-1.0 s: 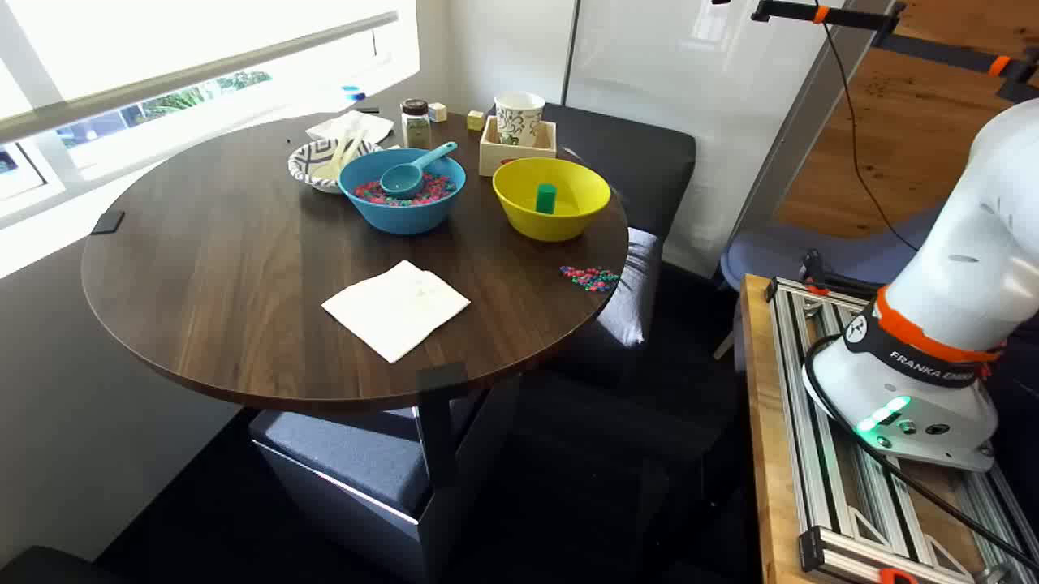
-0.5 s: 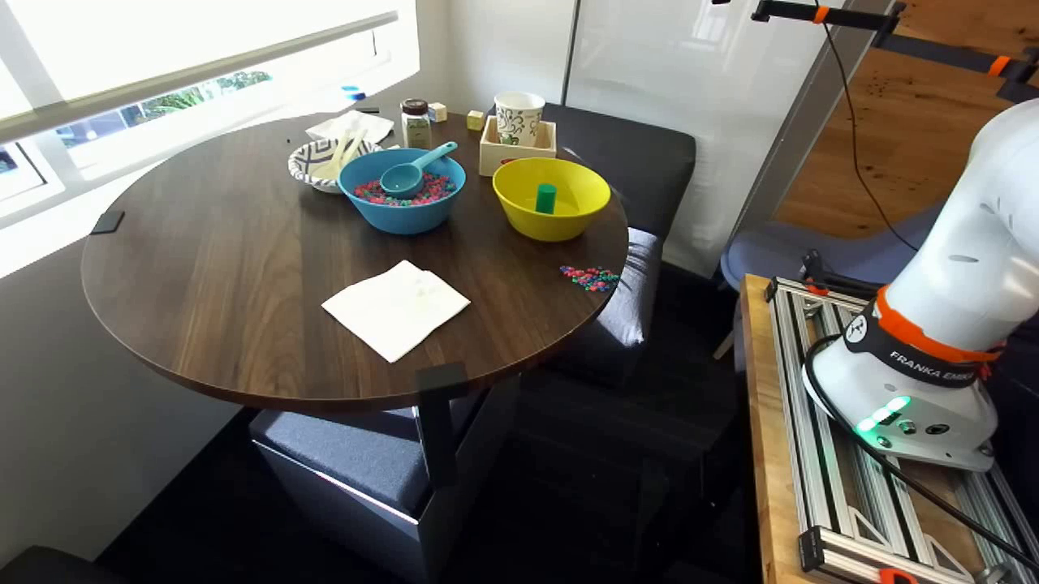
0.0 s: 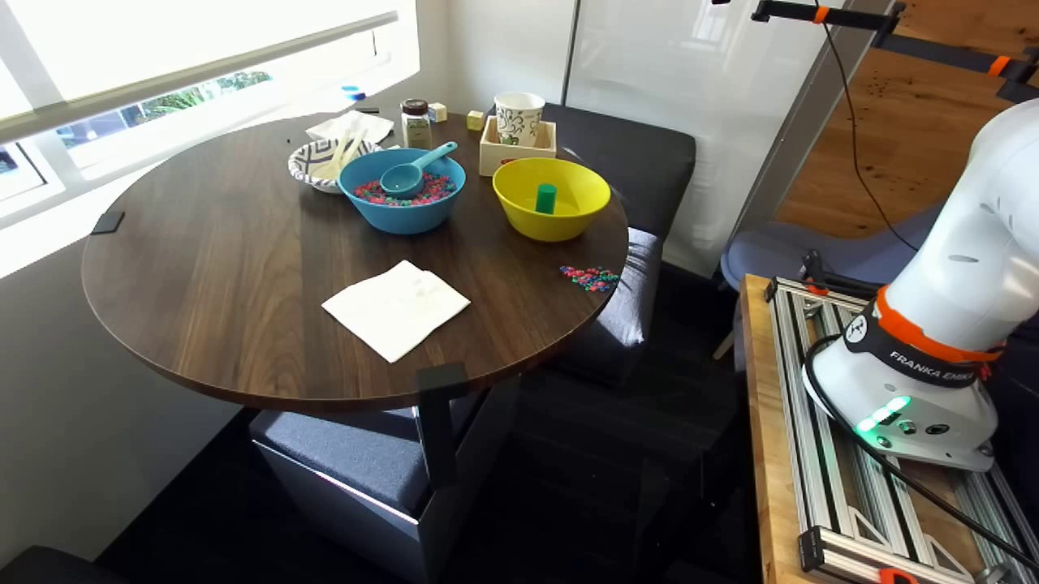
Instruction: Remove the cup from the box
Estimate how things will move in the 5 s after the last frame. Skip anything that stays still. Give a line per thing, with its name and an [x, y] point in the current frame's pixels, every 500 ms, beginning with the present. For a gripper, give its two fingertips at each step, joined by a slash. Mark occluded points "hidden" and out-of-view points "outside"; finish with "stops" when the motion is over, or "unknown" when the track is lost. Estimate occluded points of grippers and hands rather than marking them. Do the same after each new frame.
patterned paper cup: [518, 127] [518, 127] [518, 127] [518, 127] [518, 127] [518, 127] [518, 127] [518, 127] [518, 127] [516, 122] [506, 96]
gripper: outside/[720, 0] outside/[696, 2] [650, 22]/[633, 45] [650, 24]/[629, 46] [650, 79]/[614, 97] [642, 95]/[601, 109] [606, 100]/[557, 100] [574, 95]/[525, 89] [556, 120]/[523, 117] [540, 124]/[535, 123] [534, 90]/[533, 90]

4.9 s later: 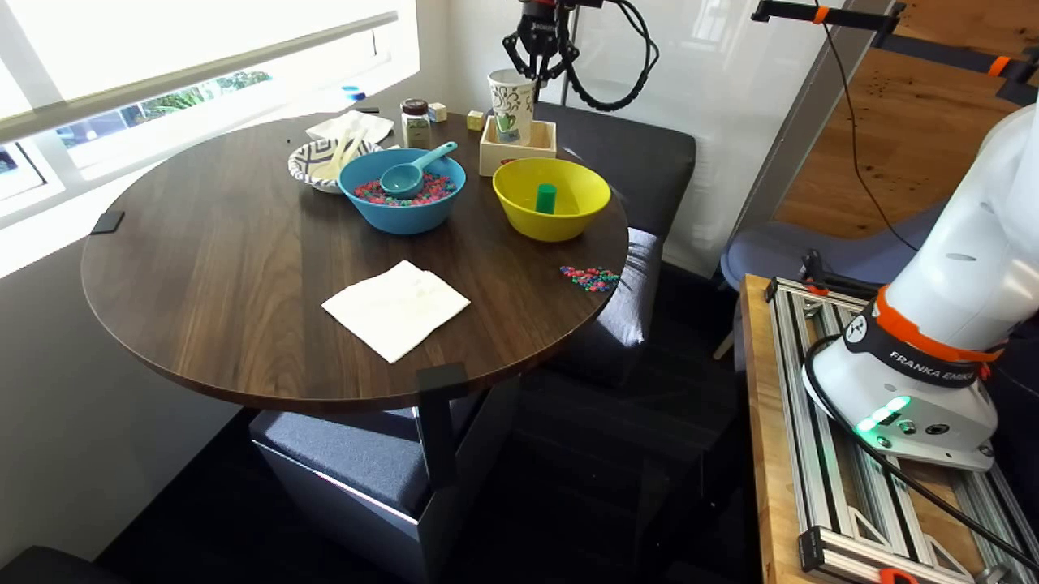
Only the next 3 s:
patterned paper cup: [513, 104] [457, 42] [413, 29] [369, 65] [336, 114] [318, 161] [300, 208]
gripper: [535, 100]/[534, 100] [500, 16]/[499, 16] [428, 20]/[427, 20] [411, 37]/[410, 37] [348, 119]/[346, 119] [338, 173]/[336, 173] [328, 196]/[327, 197]

